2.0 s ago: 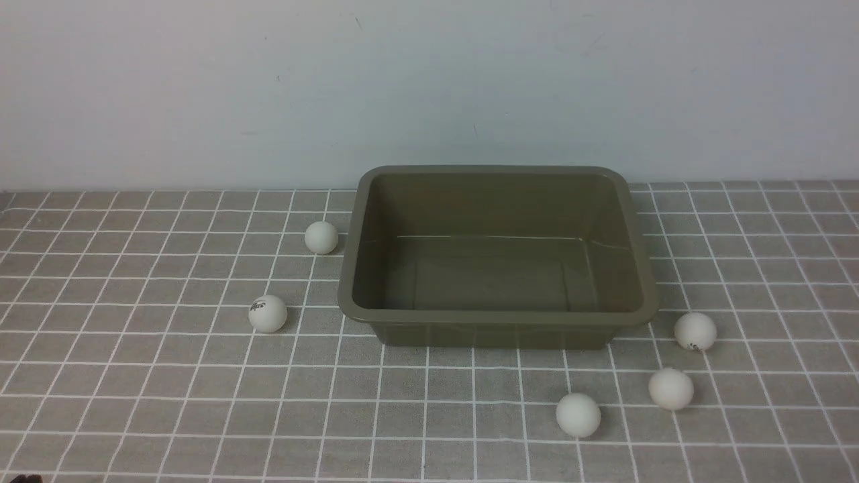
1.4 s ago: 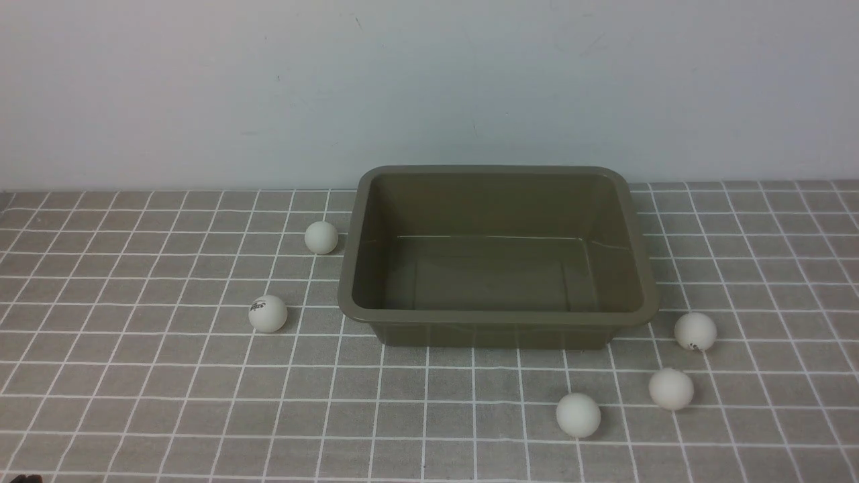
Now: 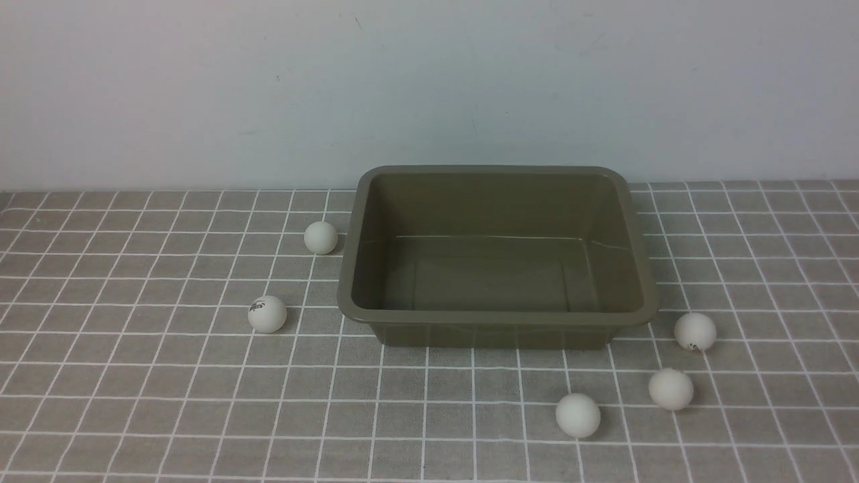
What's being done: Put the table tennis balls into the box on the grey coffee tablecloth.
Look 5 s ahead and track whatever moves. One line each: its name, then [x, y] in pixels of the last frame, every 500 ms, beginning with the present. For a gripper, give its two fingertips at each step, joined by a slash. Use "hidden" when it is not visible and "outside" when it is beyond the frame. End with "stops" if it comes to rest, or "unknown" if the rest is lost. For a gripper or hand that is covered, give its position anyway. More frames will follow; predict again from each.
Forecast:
white table tennis ball: [267, 314] [267, 314] [267, 314] [267, 314] hidden hidden [428, 301] [471, 313] [509, 318] [542, 320] [552, 322]
white table tennis ball: [695, 331] [696, 332] [698, 333] [698, 333] [698, 333] [698, 333] [706, 333] [644, 219] [555, 259] [494, 270] [462, 256]
white table tennis ball: [321, 237] [321, 237] [321, 237] [321, 237] [321, 237] [321, 237] [321, 237] [321, 237] [321, 237] [318, 221] [304, 139]
robot's left gripper: outside [27, 273]/[27, 273] [201, 348]/[201, 348] [249, 294]/[253, 295] [259, 318]/[289, 325] [284, 195]/[314, 202] [406, 241]/[450, 265] [272, 151]/[273, 151] [271, 209]/[314, 218] [302, 234]/[339, 241] [262, 151]/[294, 157]
robot's right gripper: outside outside outside [818, 302]/[818, 302] [820, 275]/[821, 276] [735, 304]/[753, 306] [674, 340]/[719, 342] [683, 179]/[720, 181] [558, 201]/[618, 200] [747, 209]/[805, 197] [679, 356]/[722, 353]

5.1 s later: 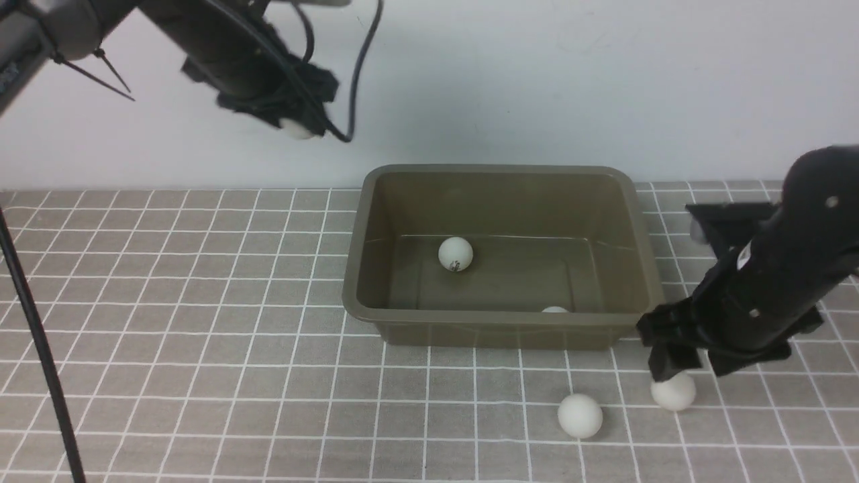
white table tennis ball: [554, 322] [532, 315] [519, 316] [521, 315] [527, 315] stops
white table tennis ball: [455, 254] [472, 251] [544, 242] [547, 240] [507, 238] [466, 237] [463, 238] [471, 239] [478, 241] stops
white table tennis ball: [301, 122] [416, 301] [399, 313] stops
white table tennis ball: [674, 389] [691, 386] [582, 305] [582, 292] [581, 271] [580, 250] [563, 243] [542, 240] [521, 237] [528, 238] [537, 240]
white table tennis ball: [578, 415] [578, 415] [578, 415] hidden hidden hidden hidden hidden [581, 246] stops
robot's left gripper: [294, 123]/[326, 129] [384, 190]/[436, 214] [326, 149]/[326, 149] [224, 283]/[224, 283] [201, 322]/[201, 322] [201, 322]/[201, 322] [205, 327]/[205, 327] [178, 301]/[178, 301] [147, 248]/[147, 248] [107, 266]/[107, 266] outside
robot's right gripper: [661, 367]/[712, 363] [665, 390]/[703, 385] [625, 200]/[664, 199] [603, 282]/[661, 279] [559, 408]/[610, 394] [579, 358]/[616, 346] [556, 218]/[604, 208] [694, 76]/[699, 75] outside outside outside

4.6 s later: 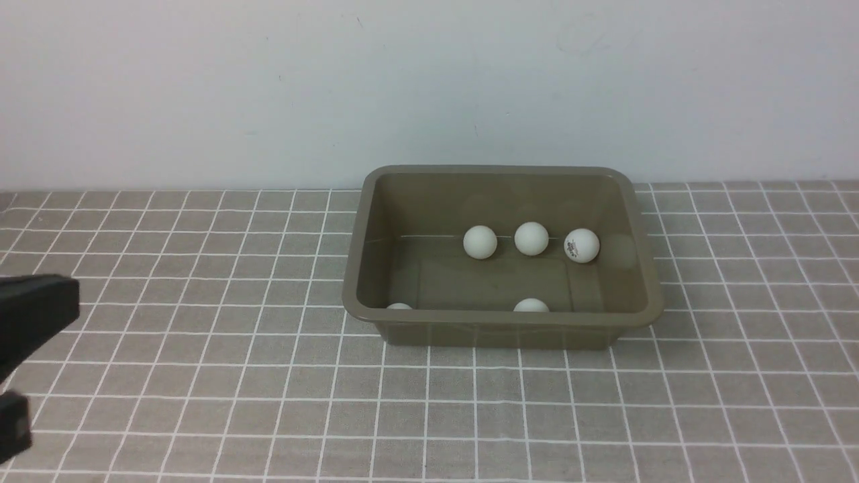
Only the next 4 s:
white table tennis ball: [581, 246] [581, 246] [581, 247] [582, 253] [583, 264] [582, 267] stops
robot's left gripper: [73, 292]/[73, 292] outside outside outside stops

